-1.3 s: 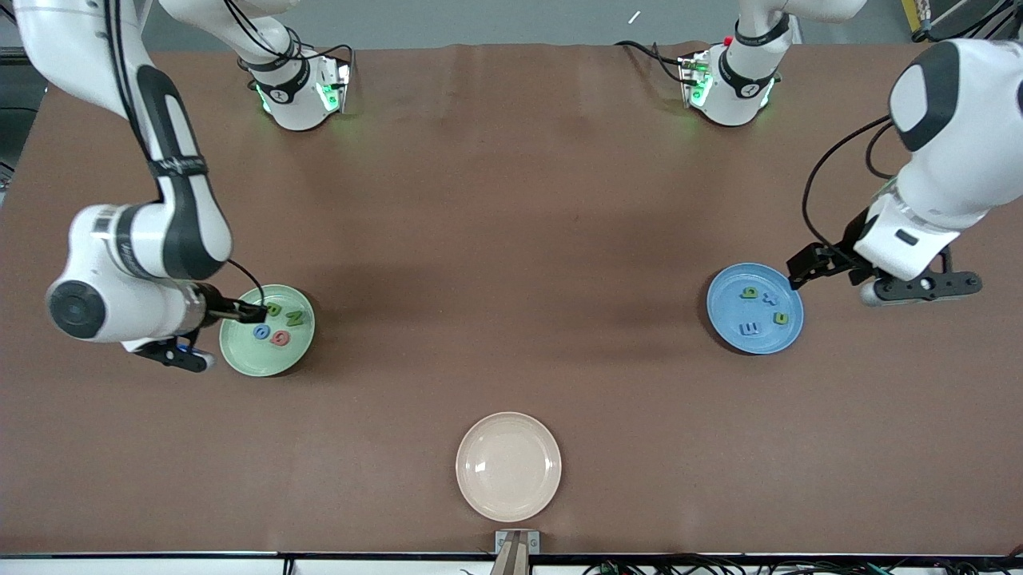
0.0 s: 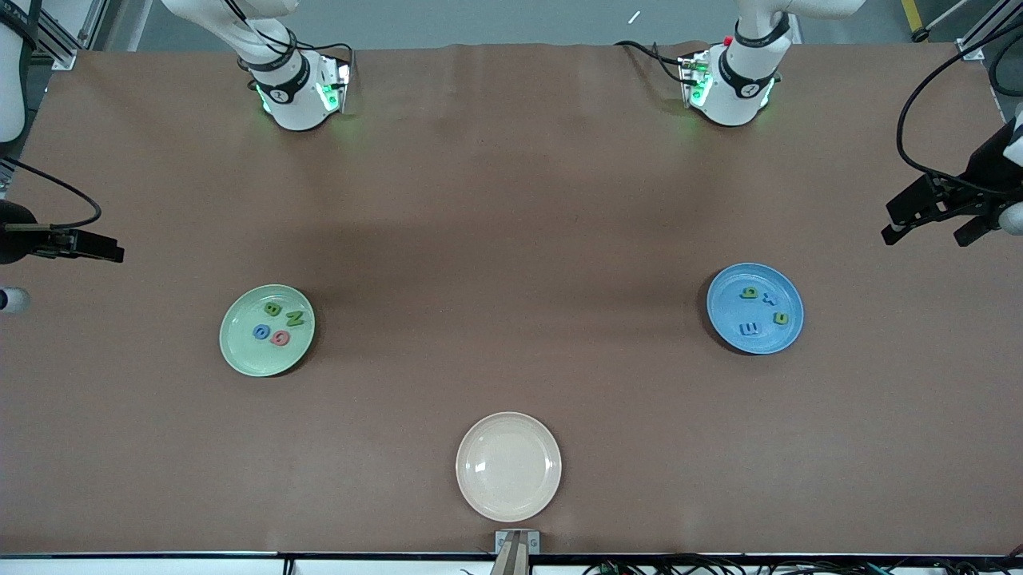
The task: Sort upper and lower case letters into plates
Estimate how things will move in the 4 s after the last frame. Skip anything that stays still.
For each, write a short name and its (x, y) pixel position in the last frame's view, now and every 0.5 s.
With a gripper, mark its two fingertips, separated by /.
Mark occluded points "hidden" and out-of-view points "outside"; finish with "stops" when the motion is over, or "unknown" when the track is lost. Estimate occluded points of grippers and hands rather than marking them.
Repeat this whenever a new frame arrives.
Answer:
robot's left gripper: (886, 242)/(953, 243) (890, 241)/(956, 242) (893, 242)/(959, 242) (894, 246)/(961, 245) (899, 245)/(966, 245) (903, 245)/(971, 245) (912, 242)/(983, 242) (897, 239)/(969, 241) (886, 225)/(954, 227)
robot's right gripper: (61, 250)/(121, 255) (46, 249)/(105, 255) (30, 235)/(91, 242) (32, 220)/(95, 225) (36, 206)/(99, 210) (32, 178)/(94, 181) (27, 169)/(90, 172) (17, 173)/(82, 176) (21, 177)/(85, 180)

